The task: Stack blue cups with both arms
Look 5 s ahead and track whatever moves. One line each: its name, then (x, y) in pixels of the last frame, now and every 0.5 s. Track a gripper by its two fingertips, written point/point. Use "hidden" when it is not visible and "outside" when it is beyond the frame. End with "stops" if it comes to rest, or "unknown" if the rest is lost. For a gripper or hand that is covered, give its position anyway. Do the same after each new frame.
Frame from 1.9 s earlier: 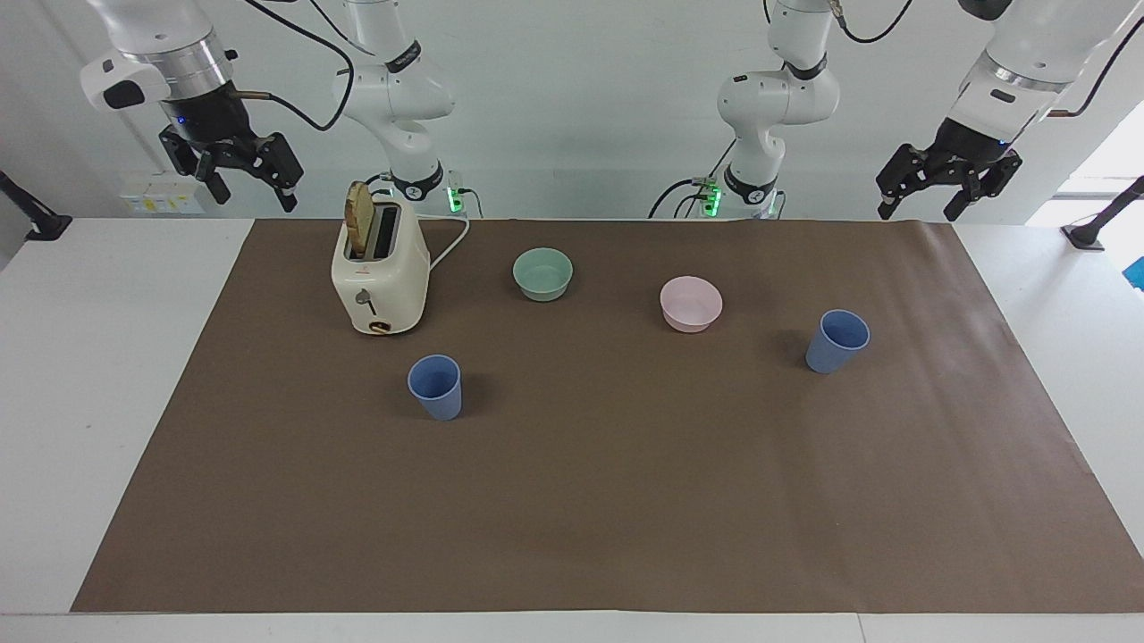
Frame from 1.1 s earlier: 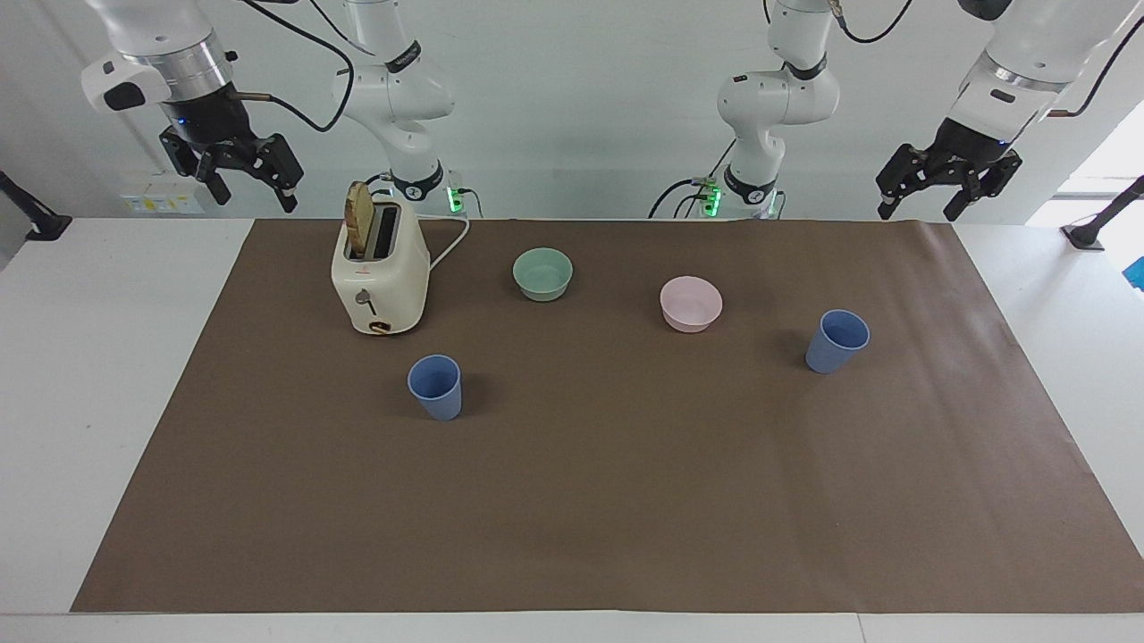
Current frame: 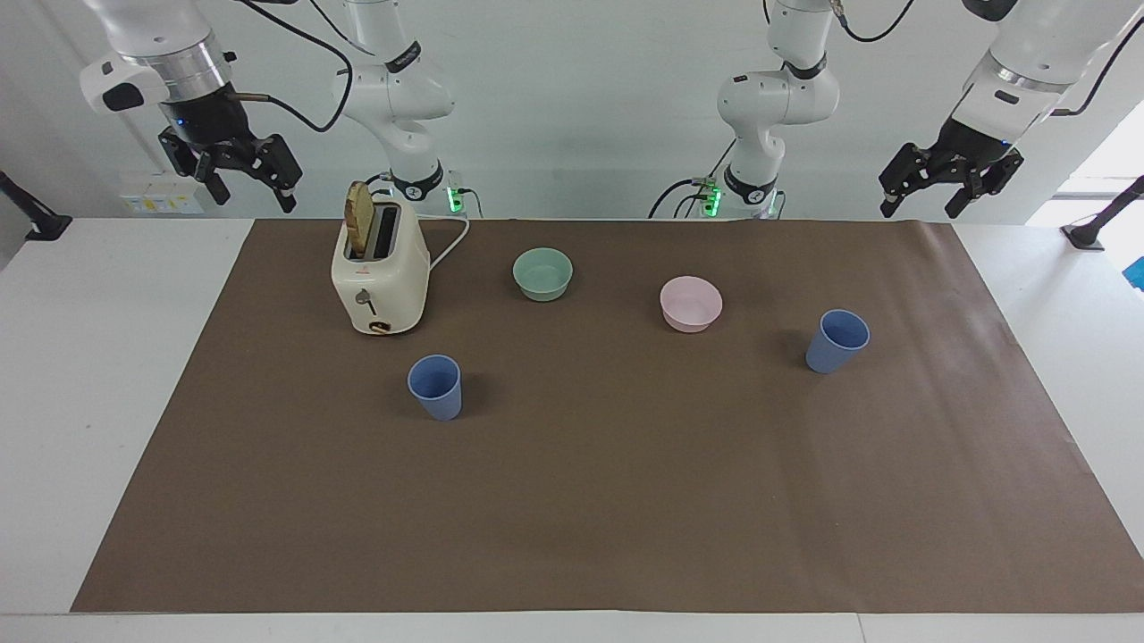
blue cup: (836, 341) (836, 341) (836, 341) (836, 341) (836, 341) (836, 341) (836, 341) (838, 343) (804, 334) (722, 330) (662, 335)
robot's left gripper: (889, 213)/(949, 213) (887, 247)/(942, 246) (883, 276)/(934, 273) (867, 309)/(914, 305) (863, 336)/(908, 331) (852, 341)/(897, 337) (857, 343)/(872, 342) (860, 339)/(863, 339) (827, 328)/(830, 327) (734, 324)/(737, 324) (682, 329)/(685, 329)
robot's right gripper: (227, 201)/(288, 208) (226, 201)/(287, 208) (226, 201)/(287, 208) (226, 201)/(288, 208) (228, 202)/(289, 210) (230, 204)/(291, 212) (230, 204)/(291, 212) (228, 204)/(289, 212) (227, 204)/(287, 212) (241, 223)/(303, 230) (253, 265)/(315, 271)

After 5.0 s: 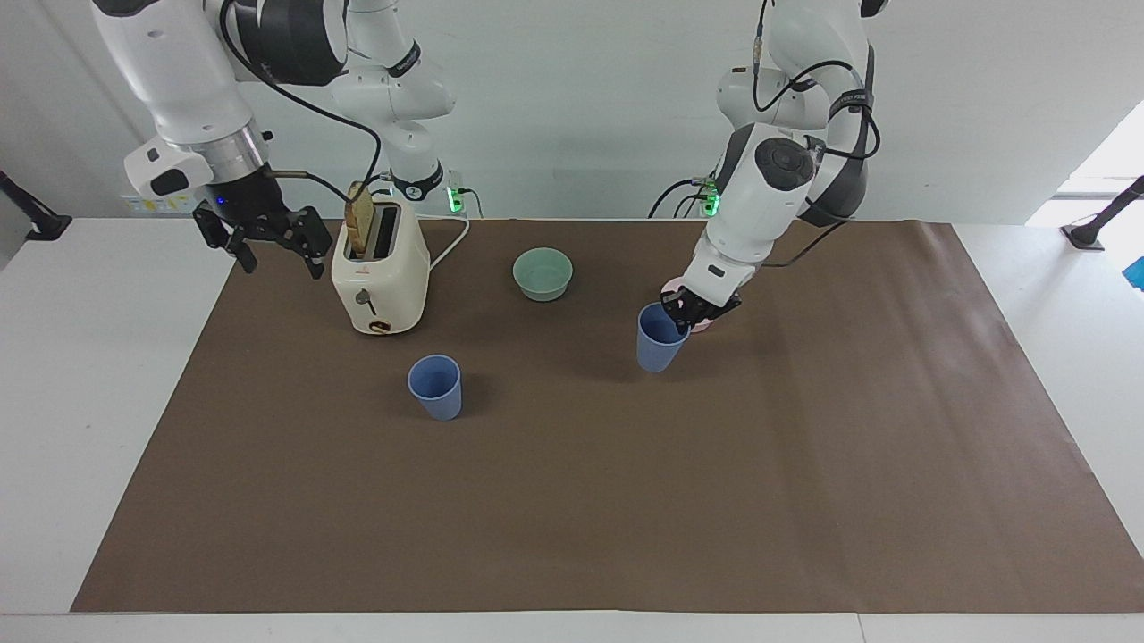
blue cup: (434, 386) (434, 386) (434, 386) (434, 386) (434, 386) (434, 386) (436, 386) (442, 386) (482, 354) (559, 317) (623, 296)
robot's left gripper: (682, 330)/(685, 330) (681, 345)/(684, 344) (677, 349)/(680, 349) (665, 350)/(691, 347) (664, 340)/(711, 334) (740, 306)/(791, 301) (836, 279)/(891, 269) (874, 249)/(931, 243) (877, 237)/(936, 232) stops
robot's right gripper: (254, 267)/(316, 273) (321, 348)/(382, 348) (355, 378)/(412, 376) (376, 382)/(428, 376) (386, 388)/(432, 383) (389, 390)/(432, 385) (402, 392)/(424, 389) (415, 392)/(417, 391) (454, 354)/(456, 354) (534, 319)/(536, 318) (599, 292)/(601, 291)

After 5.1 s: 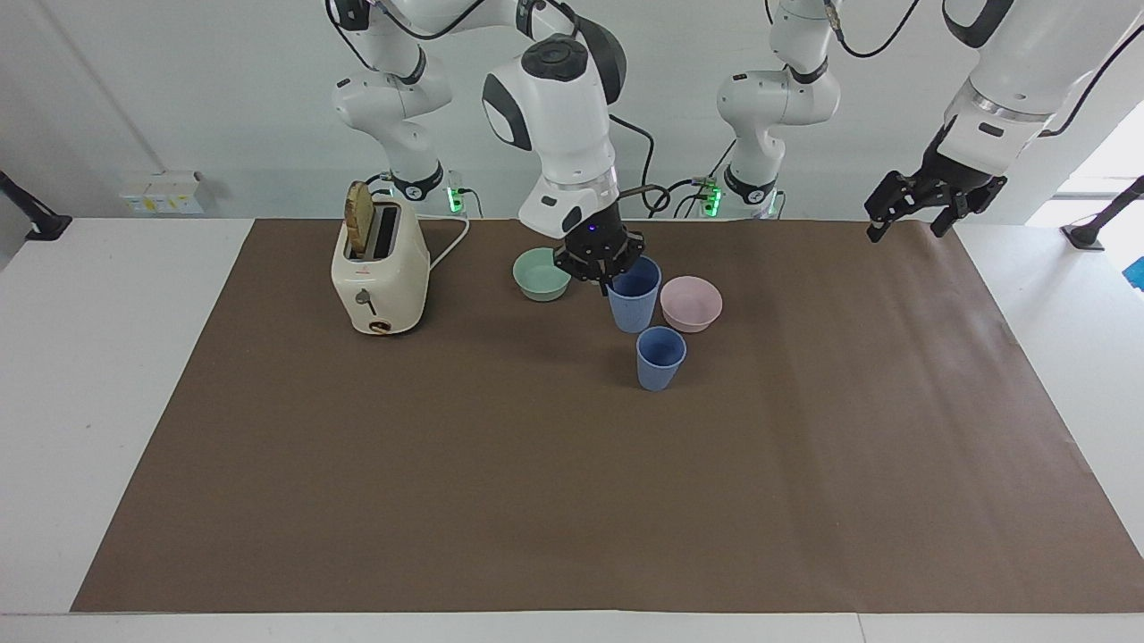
blue cup: (633, 293) (658, 313) (661, 323) (665, 330) (665, 331) (669, 334) (668, 334) (663, 335) (660, 349) stops
robot's right gripper: (608, 294)/(610, 294) (632, 314)/(634, 314) (636, 323)/(638, 323) (641, 331)/(644, 330) (641, 331)/(643, 331) (644, 335)/(647, 335) (643, 335)/(646, 335) (639, 337)/(643, 336) (629, 338)/(653, 335) (583, 334)/(639, 330) (468, 309)/(532, 309)

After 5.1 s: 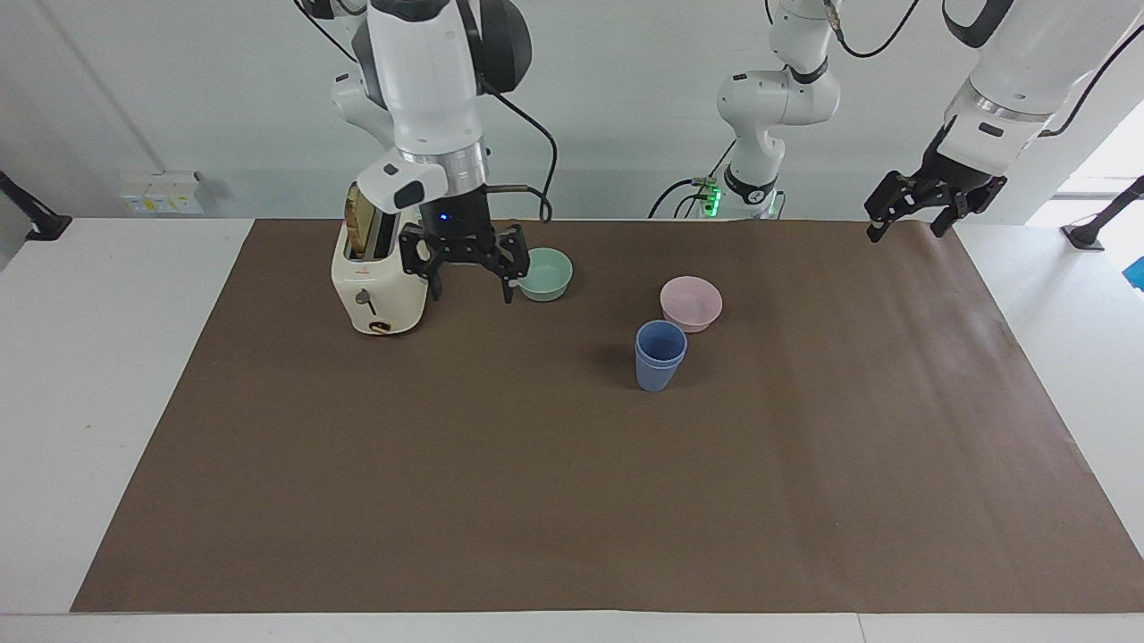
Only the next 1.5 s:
robot's right gripper: (445, 299)/(510, 302) (356, 244)/(420, 256) (267, 194)/(331, 207) (244, 189)/(308, 197)

